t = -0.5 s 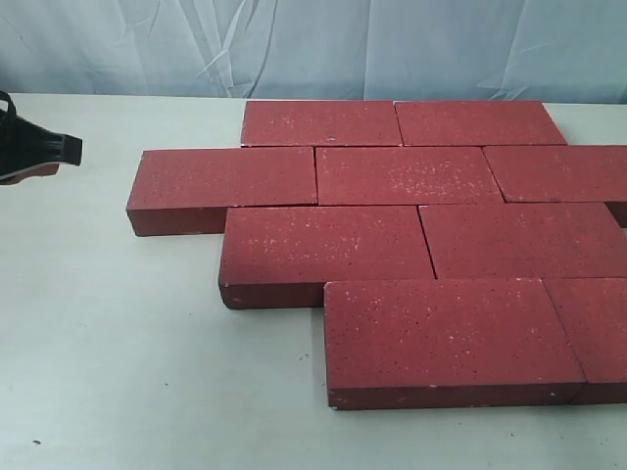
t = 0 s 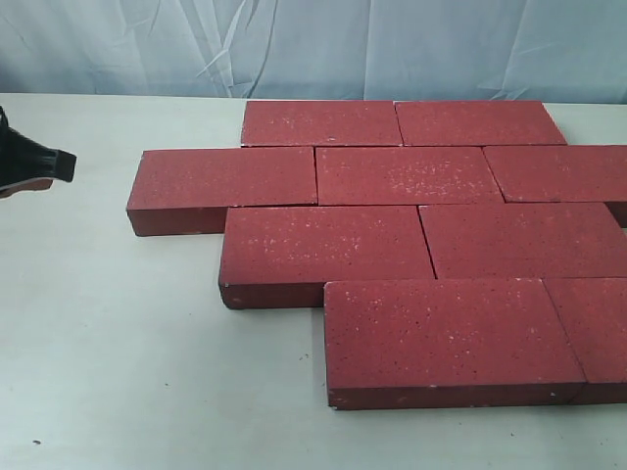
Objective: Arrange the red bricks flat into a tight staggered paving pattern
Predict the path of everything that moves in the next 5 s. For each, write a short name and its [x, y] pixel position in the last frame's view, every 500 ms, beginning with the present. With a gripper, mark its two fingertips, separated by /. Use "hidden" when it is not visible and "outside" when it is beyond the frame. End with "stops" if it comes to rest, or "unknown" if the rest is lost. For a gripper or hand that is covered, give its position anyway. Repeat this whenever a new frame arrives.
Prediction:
robot's left gripper: [49, 177]/[49, 177] outside outside outside outside outside outside outside stops

